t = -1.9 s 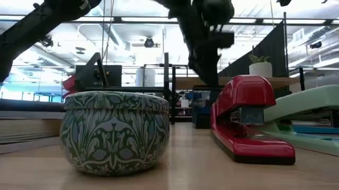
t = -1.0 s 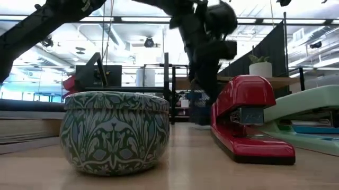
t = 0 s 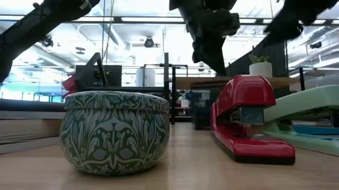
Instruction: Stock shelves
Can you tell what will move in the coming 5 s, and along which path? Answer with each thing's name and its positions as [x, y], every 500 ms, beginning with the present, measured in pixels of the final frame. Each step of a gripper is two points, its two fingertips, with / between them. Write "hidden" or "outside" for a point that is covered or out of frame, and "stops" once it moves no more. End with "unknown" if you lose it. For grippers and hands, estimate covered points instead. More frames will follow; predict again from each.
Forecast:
black mesh desk organizer: [212, 107] [212, 107] [212, 107] [218, 84] [221, 46] [214, 50] [207, 53] [205, 57] [205, 59] [202, 64] [198, 68]
red stapler: [249, 121] [249, 121] [249, 121] [265, 126] stops
left gripper: [225, 76]/[221, 73] [207, 65]/[206, 63] [189, 54]/[191, 53] [175, 37]/[177, 36] [172, 24]/[174, 23] [167, 16]/[169, 15] [162, 8]/[164, 7] stops
right gripper: [261, 45]/[263, 31] [251, 69]/[254, 58] [241, 94]/[245, 84] [222, 89]/[225, 77] [227, 57]/[231, 49] [226, 62]/[230, 56] [226, 68]/[229, 62] [224, 72]/[228, 67] [224, 73]/[228, 69] [230, 72]/[228, 69] [234, 61]/[226, 58]

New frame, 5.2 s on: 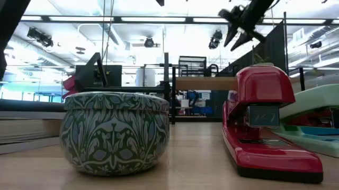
left gripper: [162, 6]/[164, 5] [177, 16]/[179, 15] [180, 25]/[182, 24] [190, 23]/[193, 21] [194, 44]/[198, 42] [196, 56]/[199, 54] [199, 62]/[201, 60] [201, 60]/[203, 58] [201, 60]/[203, 57] [200, 59]/[202, 57] [201, 53]/[204, 50]
right gripper: [231, 51]/[224, 46] [232, 31]/[229, 24] [239, 40]/[236, 33] [251, 35]/[253, 25] [247, 42]/[249, 33] [246, 41]/[247, 31] [245, 41]/[246, 31] [245, 41]/[246, 31] [245, 41]/[246, 31] [245, 41]/[246, 31] [243, 34]/[245, 23]

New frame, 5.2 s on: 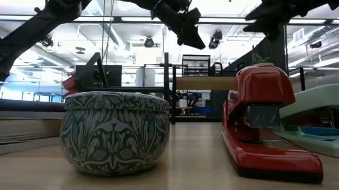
blue tape dispenser: [317, 118] [317, 118] [317, 118] [317, 118] [299, 115] [270, 109] [242, 103] [222, 108] [202, 112] stops
left gripper: [201, 50]/[205, 47] [213, 22]/[218, 17] [200, 27]/[204, 24] [193, 39]/[196, 37] [187, 40]/[189, 39] [181, 35]/[183, 33] [174, 29]/[176, 27] [173, 29]/[175, 28] [172, 30]/[174, 28] [173, 28]/[175, 27] [175, 28]/[177, 26]
right gripper: [243, 30]/[245, 18] [262, 25]/[256, 20] [290, 61]/[275, 44] [303, 91]/[288, 81] [292, 102]/[280, 95] [267, 100]/[259, 94] [243, 98]/[238, 94] [227, 98]/[223, 95] [211, 99]/[207, 96] [213, 119]/[210, 114] [205, 121]/[207, 115]

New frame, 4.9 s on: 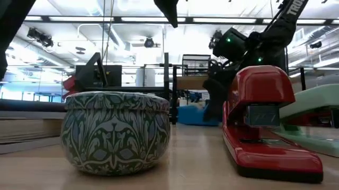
blue tape dispenser: [201, 112] [208, 111] [205, 112] [202, 112] [199, 112] [195, 112] [190, 113] [189, 113] [187, 113] [183, 113] [182, 113]
right gripper: [204, 121]/[207, 116] [205, 117]/[207, 111] [201, 117]/[204, 112] [197, 118]/[201, 113] [195, 118]/[199, 113] [199, 117]/[199, 108] [203, 117]/[199, 103] [199, 119]/[195, 103] [195, 120]/[191, 103] [194, 117]/[191, 103] [205, 83]/[203, 77]

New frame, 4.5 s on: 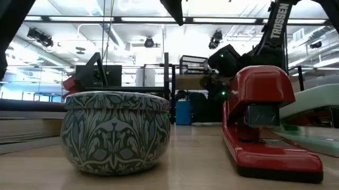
left gripper: [180, 26]/[183, 24] [178, 26]/[181, 25] [173, 27]/[175, 25] [167, 27]/[169, 25] [167, 26]/[169, 25] [167, 26]/[169, 25] [170, 25]/[172, 24] [173, 24]/[175, 22] [182, 12]/[185, 10] outside outside
right gripper: [194, 117]/[191, 103] [206, 81]/[203, 76] [210, 73]/[207, 70] [213, 71]/[210, 69] [210, 70]/[208, 69] [212, 70]/[209, 67] [219, 49]/[217, 43] [227, 24]/[228, 15] [305, 33]/[288, 19] outside outside

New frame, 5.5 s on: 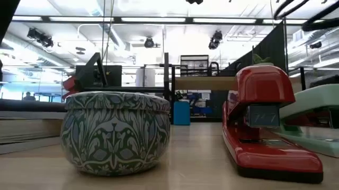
left gripper: outside outside [296, 33]/[304, 28] [295, 39]/[303, 34] [294, 44]/[302, 39] [275, 42]/[281, 38] [243, 35]/[247, 32] [233, 56]/[237, 53] [231, 72]/[235, 70] [236, 69]/[240, 66] [249, 64]/[253, 62]
right gripper: outside outside [317, 80]/[314, 75] outside outside outside outside [324, 90]/[319, 84] outside outside outside

